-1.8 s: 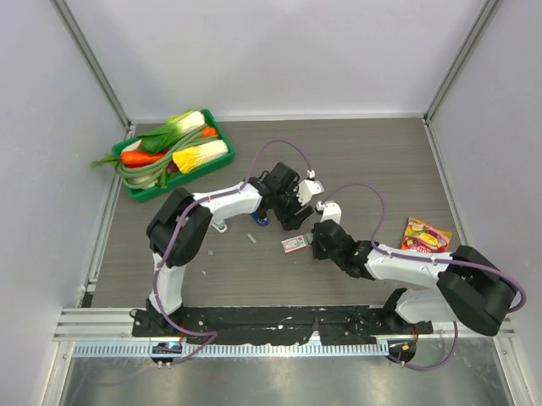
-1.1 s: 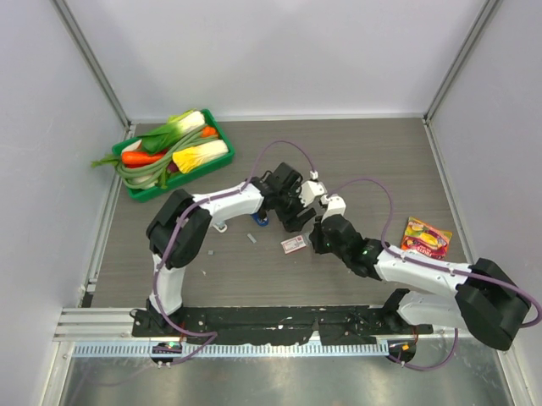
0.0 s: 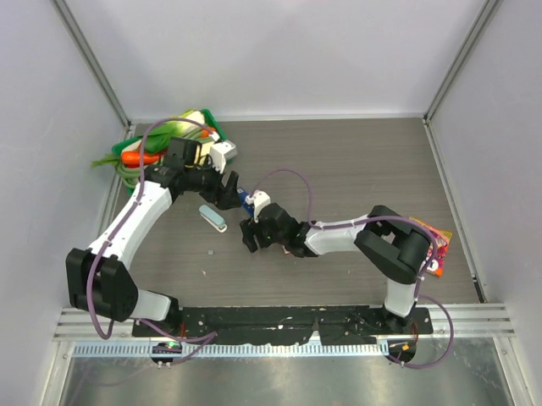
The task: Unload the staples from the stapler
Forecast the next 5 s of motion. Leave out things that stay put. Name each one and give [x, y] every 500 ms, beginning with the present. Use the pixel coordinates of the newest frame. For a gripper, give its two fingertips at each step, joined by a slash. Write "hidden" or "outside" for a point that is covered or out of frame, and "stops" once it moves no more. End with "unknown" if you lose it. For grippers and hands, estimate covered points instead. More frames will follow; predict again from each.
strip of staples: hidden hidden hidden [262, 202] [255, 202] [250, 200] [249, 200] [249, 200] [249, 200] hidden [248, 227]
robot's left gripper: [226, 191]/[242, 204] [222, 190]/[238, 202] [221, 189]/[236, 202] [229, 157]/[238, 178] [240, 183]/[240, 203] [248, 188]/[246, 202] [249, 193]/[248, 201] [249, 194]/[248, 199] [248, 194]/[247, 197] [243, 193]/[243, 197] [245, 228]/[245, 233]
robot's right gripper: [244, 241]/[261, 229] [247, 243]/[256, 235] [255, 238]/[257, 236] [269, 202]/[271, 202] [257, 207]/[258, 207] [252, 203]/[253, 204] [251, 201]/[251, 202] [250, 200]/[250, 201] [250, 198]/[250, 200] [272, 173]/[281, 169] [266, 212]/[273, 201]

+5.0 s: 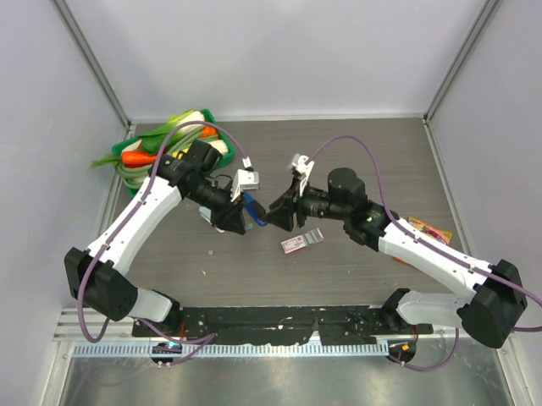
strip of staples: [248, 227] [252, 228] hidden [248, 282] [248, 282] hidden hidden hidden hidden hidden hidden
robot's left gripper: [246, 228]/[246, 232] [250, 229]/[250, 233] [251, 236]/[250, 241] [246, 252]/[246, 258] [243, 264]/[243, 281] [246, 269]/[246, 287] [251, 268]/[251, 282] [251, 269]/[251, 280] [247, 266]/[248, 283] [246, 272]/[246, 278] [252, 245]/[252, 248]
robot's right gripper: [263, 217]/[270, 206] [256, 227]/[261, 214] [254, 233]/[257, 220] [270, 241]/[278, 228] [280, 234]/[291, 222] [288, 225]/[300, 214] [289, 224]/[301, 214] [291, 223]/[301, 214] [291, 223]/[301, 214] [291, 222]/[301, 215] [292, 217]/[302, 209]

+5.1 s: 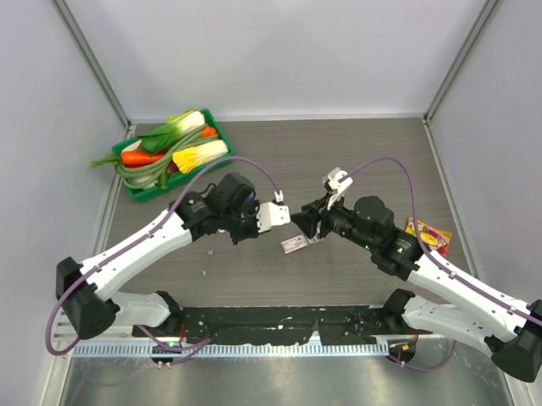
robot's left gripper: [257, 233]/[258, 236] [256, 236]/[256, 240] [239, 200]/[239, 204] [245, 186]/[245, 188] [259, 180]/[259, 181] [260, 177]/[259, 178] [259, 177]/[258, 178] [257, 177]/[256, 177] [255, 176]/[254, 177] [255, 182]/[254, 183] [258, 186]/[257, 187]
robot's right gripper: [291, 216]/[302, 207] [272, 228]/[280, 212] [279, 202]/[291, 197] [272, 174]/[277, 178] [272, 168]/[275, 174] [267, 173]/[268, 177] [264, 175]/[264, 177] [266, 178]/[266, 180] [266, 179]/[266, 181] [264, 181]/[263, 183] [262, 189]/[261, 190]

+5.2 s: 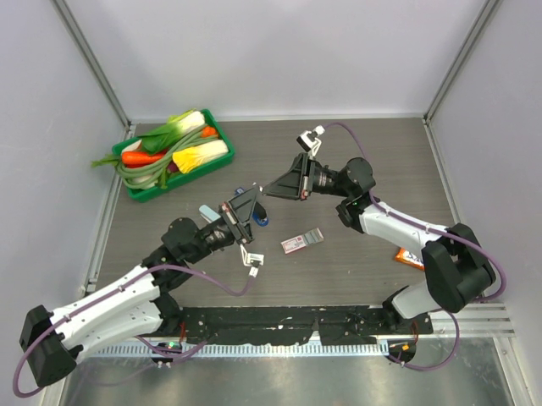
strip of staples: [260, 189] [263, 186] [291, 180] [330, 190] [337, 201] [340, 205] [346, 203] [346, 205] [341, 216] [330, 229] [308, 236]
red and white staple box: [302, 240] [302, 240] [302, 240] [302, 240] [302, 240] [302, 240] [302, 240] [301, 241] [293, 246] [289, 248] [289, 248]
robot's left gripper: [258, 187]/[257, 187] [257, 187]/[255, 192] [256, 143]/[257, 175] [250, 208]/[259, 236] [274, 222]/[284, 247] [291, 228]/[301, 252] [295, 232]/[303, 255] [301, 236]/[305, 249] [291, 242]/[293, 254] [285, 238]/[290, 262] [274, 205]/[286, 225]
robot's right gripper: [263, 190]/[262, 191] [268, 186]/[267, 187] [294, 181]/[297, 181] [332, 195]/[337, 195] [340, 205]/[344, 205] [342, 209]/[347, 210] [348, 207]/[353, 207] [349, 207]/[354, 207] [347, 215]/[351, 215] [336, 232]/[340, 233] [311, 238]/[316, 237]

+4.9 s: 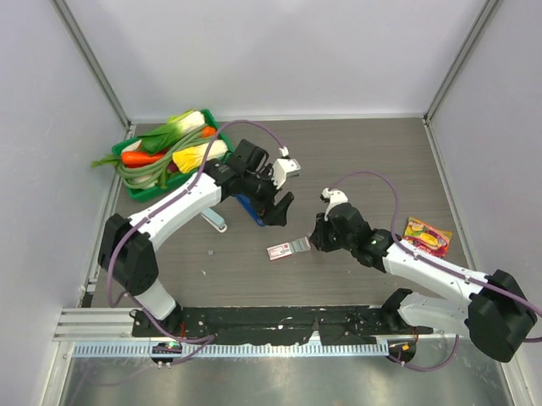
strip of staples: [309, 236] [301, 238] [299, 241] [299, 243] [298, 244] [297, 245] [296, 245] [296, 245] hidden hidden hidden
robot's left gripper: [275, 204]/[287, 224] [264, 219]/[276, 237] [257, 232]/[270, 248] [257, 232]/[269, 247] [257, 231]/[269, 246] [256, 233]/[267, 248] [255, 233]/[267, 248] [256, 232]/[268, 247] [269, 227]/[281, 242] [282, 241]/[292, 260] [262, 241]/[270, 262]
robot's right gripper: [312, 238]/[316, 237] [304, 240]/[308, 239] [302, 243]/[306, 241] [302, 244]/[306, 242] [302, 245]/[307, 243] [301, 245]/[305, 243] [298, 246]/[305, 243] [302, 241]/[303, 240] [317, 241]/[323, 241] [315, 236]/[321, 237] [309, 239]/[314, 240]

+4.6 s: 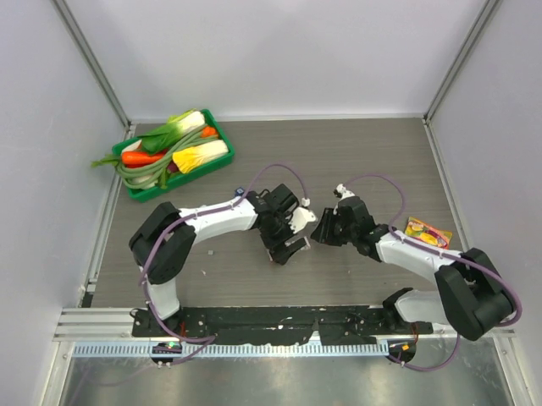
robot's left gripper: [275, 242]/[285, 263] [259, 237]/[267, 256] [254, 239]/[261, 256] [258, 236]/[264, 252] [261, 235]/[267, 251] stops
robot's right gripper: [312, 236]/[319, 237] [309, 239]/[313, 240] [308, 239]/[312, 239] [308, 242]/[311, 242] [305, 243]/[307, 243] [298, 246]/[301, 246] [292, 246]/[297, 247] [296, 246]/[301, 246] [297, 246]/[300, 247] [292, 248]/[295, 248] [291, 248]/[293, 248]

